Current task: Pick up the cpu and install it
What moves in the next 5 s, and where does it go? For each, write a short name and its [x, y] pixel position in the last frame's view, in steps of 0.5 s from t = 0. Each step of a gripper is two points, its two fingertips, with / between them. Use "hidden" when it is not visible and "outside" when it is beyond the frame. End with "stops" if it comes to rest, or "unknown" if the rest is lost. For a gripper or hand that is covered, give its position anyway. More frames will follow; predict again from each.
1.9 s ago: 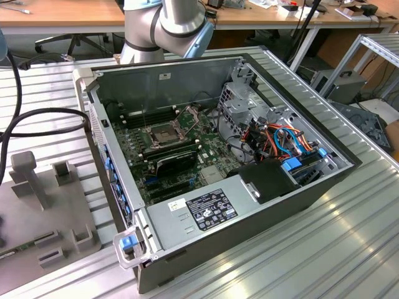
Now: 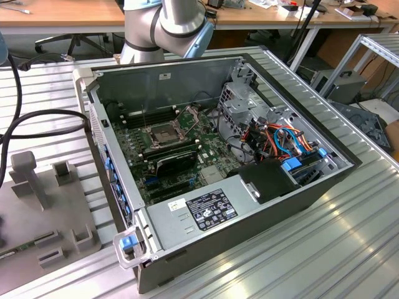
gripper: outside outside [0, 221]/outside [0, 221]/outside [1, 221]/outside [3, 222]/outside [4, 223]/outside [5, 224]/outside [6, 225]/outside [7, 225]/outside [4, 226]/outside

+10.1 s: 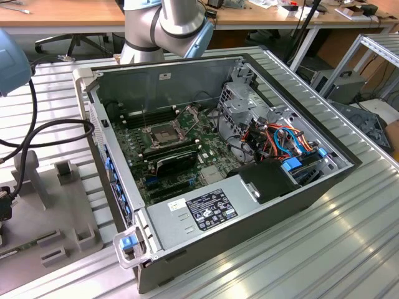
gripper: [4, 228]/outside [3, 228]/outside [3, 227]/outside [2, 226]/outside [1, 226]/outside [1, 225]/outside [1, 225]/outside [1, 225]/outside [0, 224]/outside stops

